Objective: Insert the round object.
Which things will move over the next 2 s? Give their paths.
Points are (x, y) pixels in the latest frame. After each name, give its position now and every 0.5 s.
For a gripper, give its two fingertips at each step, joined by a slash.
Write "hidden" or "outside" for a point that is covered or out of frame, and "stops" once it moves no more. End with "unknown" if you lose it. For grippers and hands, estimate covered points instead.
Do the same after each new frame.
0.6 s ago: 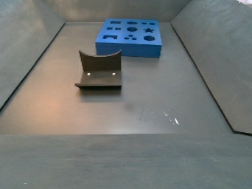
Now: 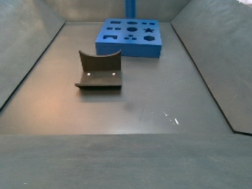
blue round peg: (130, 8) (131, 12) (132, 15) (130, 16) (130, 18)
robot gripper: outside outside outside (123, 7)/(137, 7) (123, 13)/(137, 12)

